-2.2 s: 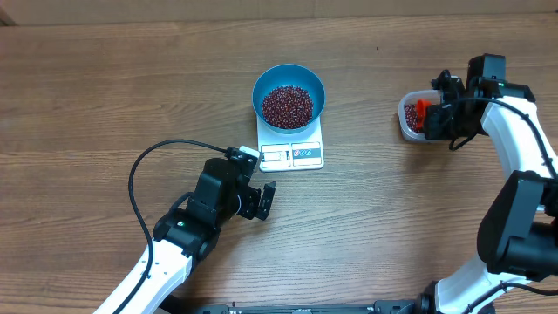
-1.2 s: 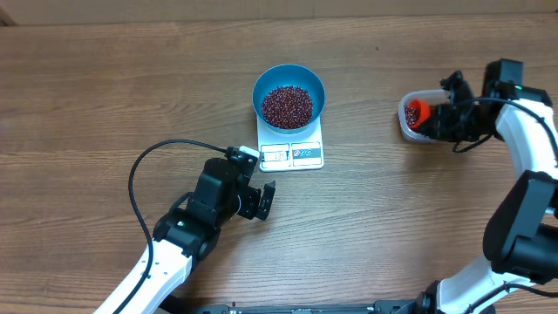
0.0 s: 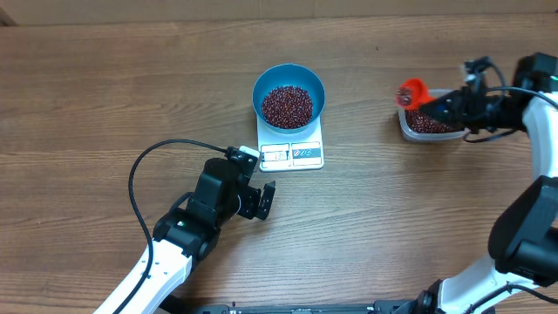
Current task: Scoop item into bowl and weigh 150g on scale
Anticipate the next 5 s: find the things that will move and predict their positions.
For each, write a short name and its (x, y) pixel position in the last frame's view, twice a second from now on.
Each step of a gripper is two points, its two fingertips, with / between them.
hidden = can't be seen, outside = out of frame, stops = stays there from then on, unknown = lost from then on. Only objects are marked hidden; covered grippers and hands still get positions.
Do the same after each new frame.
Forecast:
red measuring scoop: (416, 96) (354, 87) (313, 90) (303, 89) (302, 86) (304, 85) stops
robot's right gripper: (415, 110)/(415, 110) (358, 101)/(358, 101) (316, 105)/(316, 105) (307, 108)/(307, 108) (309, 102)/(309, 102) (312, 101)/(312, 101) (313, 100)/(313, 100) (313, 101)/(313, 101) (313, 101)/(313, 101) (315, 100)/(315, 100) (310, 103)/(310, 103)

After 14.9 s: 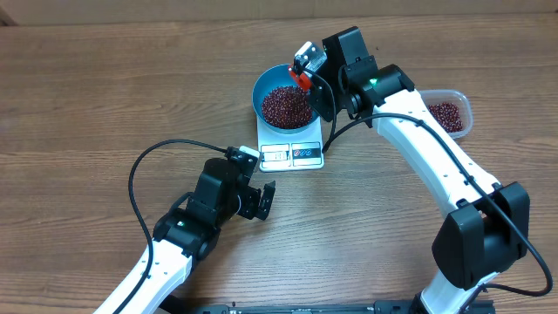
red measuring scoop: (302, 78) (302, 78) (335, 76) (376, 75) (415, 77) (444, 97) (434, 108) (427, 112) (423, 111) (434, 111) (438, 106)
robot's right gripper: (316, 92)/(316, 92) (316, 92)/(316, 92) (319, 91)/(319, 91) (333, 82)/(333, 82) (434, 94)/(434, 94) (446, 111)/(446, 111) (436, 121)/(436, 121) (425, 128)/(425, 128) (416, 128)/(416, 128) (430, 128)/(430, 128) (438, 120)/(438, 120)

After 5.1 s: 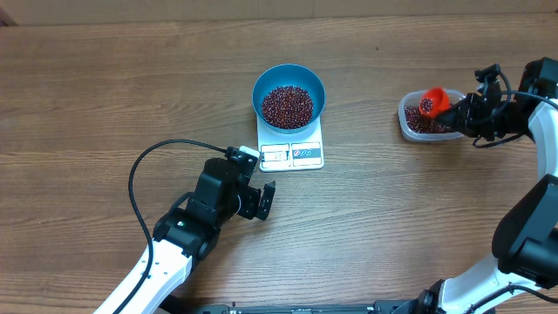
red measuring scoop: (438, 105) (396, 84) (329, 82) (298, 89) (300, 86) stops
robot's right gripper: (437, 117)/(437, 117) (399, 98)/(399, 98) (325, 100)/(325, 100) (306, 107)/(306, 107) (308, 105)/(308, 105) (310, 102)/(310, 102) stops

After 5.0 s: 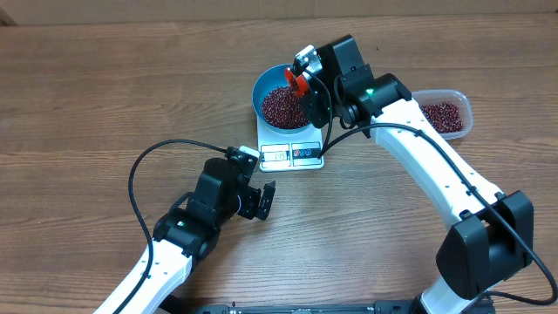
red measuring scoop: (297, 83) (296, 80) (298, 79) (315, 74) (315, 74) (313, 76) (303, 83) (298, 86) (305, 83) (344, 66) (385, 53)
robot's right gripper: (309, 99)/(309, 99) (309, 98)/(309, 98) (308, 98)/(308, 98) (326, 92)/(326, 92) (324, 92)/(324, 92) (323, 93)/(323, 93) (308, 103)/(308, 103) (309, 104)/(309, 104) (304, 106)/(304, 106) (342, 88)/(342, 88) (454, 79)/(454, 79)

